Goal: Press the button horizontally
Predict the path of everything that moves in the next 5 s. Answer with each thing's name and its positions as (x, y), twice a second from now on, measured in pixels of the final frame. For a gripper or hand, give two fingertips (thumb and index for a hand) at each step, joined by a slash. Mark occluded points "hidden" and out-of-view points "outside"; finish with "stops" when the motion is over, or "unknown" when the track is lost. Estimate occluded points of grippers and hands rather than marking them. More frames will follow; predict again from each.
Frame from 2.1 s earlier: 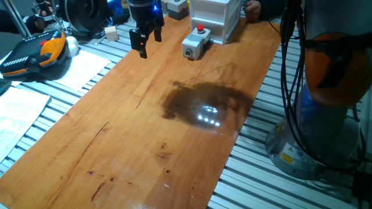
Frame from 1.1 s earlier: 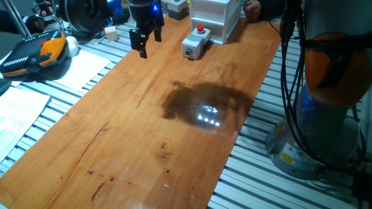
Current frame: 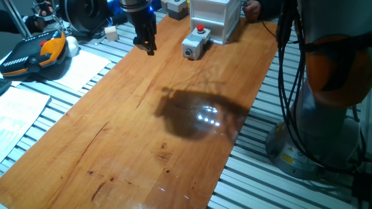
human hand on the left: (44, 12)/(51, 8) (37, 8)/(45, 5) outside outside outside (35, 4)/(43, 1) outside outside outside outside (31, 4)/(39, 2)
gripper: (151, 52)/(153, 48) (152, 50)/(152, 50) (152, 50)/(152, 50) (154, 51)/(154, 49) (163, 53)/(163, 53) (172, 55)/(172, 55) (171, 51)/(171, 51) (171, 51)/(171, 51) (174, 51)/(174, 51) (180, 52)/(180, 52) (183, 55)/(183, 55)

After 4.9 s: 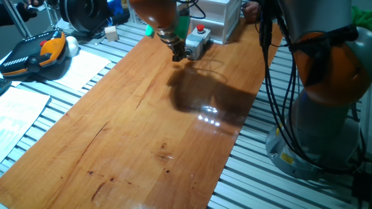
gripper: (183, 55)/(183, 55) (186, 55)/(186, 55) (187, 53)/(187, 53) (187, 52)/(187, 52) (185, 53)/(185, 53) (186, 52)/(186, 52) (186, 51)/(186, 51) (185, 53)/(185, 53) (179, 55)/(179, 55) (175, 55)/(175, 55) (171, 58)/(171, 58)

